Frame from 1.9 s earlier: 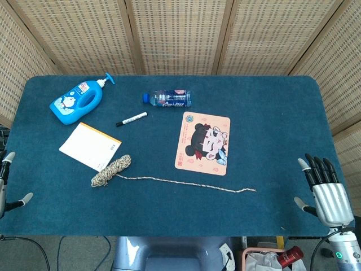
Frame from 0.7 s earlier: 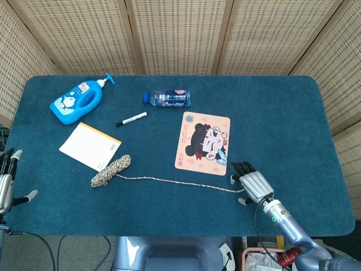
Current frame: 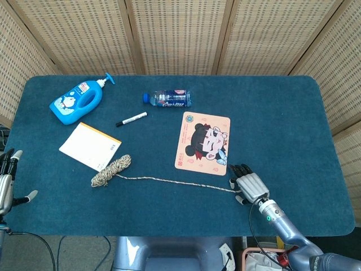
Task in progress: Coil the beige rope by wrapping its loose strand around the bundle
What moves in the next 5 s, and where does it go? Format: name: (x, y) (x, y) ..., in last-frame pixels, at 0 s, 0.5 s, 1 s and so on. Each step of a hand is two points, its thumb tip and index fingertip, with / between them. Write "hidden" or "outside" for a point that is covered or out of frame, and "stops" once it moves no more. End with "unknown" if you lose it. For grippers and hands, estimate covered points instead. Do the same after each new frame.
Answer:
beige rope: (117, 172) (117, 172) (117, 172) (117, 172) (117, 172) (117, 172) (116, 168) (113, 163) (116, 155) (141, 137) (164, 135)
left hand: (37, 191)/(21, 151) (36, 191)/(21, 151) (37, 193)/(23, 153) (52, 191)/(38, 152) (91, 188)/(84, 151) (109, 184)/(104, 152) (108, 176)/(105, 157) (103, 168)/(103, 158) (108, 160)/(105, 148) (129, 139)/(131, 127) (152, 135)/(157, 123)
right hand: (236, 196)/(232, 187) (236, 193)/(234, 188) (235, 192)/(234, 187) (236, 192)/(235, 187) (234, 192)/(232, 187) (234, 192)/(232, 187) (233, 192)/(232, 187) (233, 191)/(231, 186) (234, 189)/(232, 184) (229, 179)/(228, 175) (216, 166)/(215, 161)

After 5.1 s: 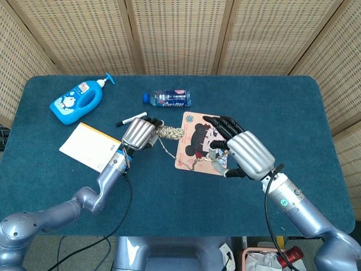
beige rope: (169, 135) (179, 144) (184, 155) (187, 167) (183, 164) (177, 143) (174, 125) (171, 116) (178, 124) (182, 134) (185, 146)
left hand: (157, 135)/(162, 124) (166, 145)/(172, 134) (172, 157)/(176, 148) (174, 169)/(179, 158) (168, 167)/(174, 155) (165, 148)/(171, 135) (163, 131)/(168, 119) (161, 121)/(164, 109) (167, 127)/(172, 116) (174, 139)/(179, 127) (177, 152)/(181, 140)
right hand: (213, 163)/(212, 158) (199, 136)/(199, 130) (200, 102)/(201, 96) (212, 81)/(214, 76) (232, 86)/(234, 82) (237, 114)/(238, 110) (234, 144)/(235, 140) (226, 168)/(226, 164) (208, 182)/(208, 177) (184, 168)/(184, 162) (173, 138)/(173, 133)

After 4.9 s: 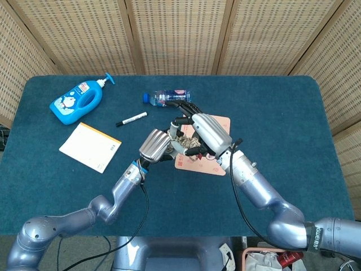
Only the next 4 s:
beige rope: (184, 144) (190, 153) (190, 159) (187, 157) (185, 146) (185, 137) (184, 132) (181, 129) (172, 132)
left hand: (177, 151)/(180, 139) (180, 158)/(185, 146) (180, 162)/(186, 150) (177, 160)/(185, 149) (175, 150)/(182, 139) (175, 143)/(181, 130) (176, 137)/(181, 125) (173, 135)/(179, 122) (163, 137)/(170, 124)
right hand: (173, 142)/(173, 137) (174, 123)/(175, 117) (186, 113)/(187, 108) (200, 114)/(201, 109) (208, 127)/(210, 123) (211, 146)/(212, 142) (210, 163)/(208, 158) (220, 176)/(220, 146) (260, 176)/(258, 137)

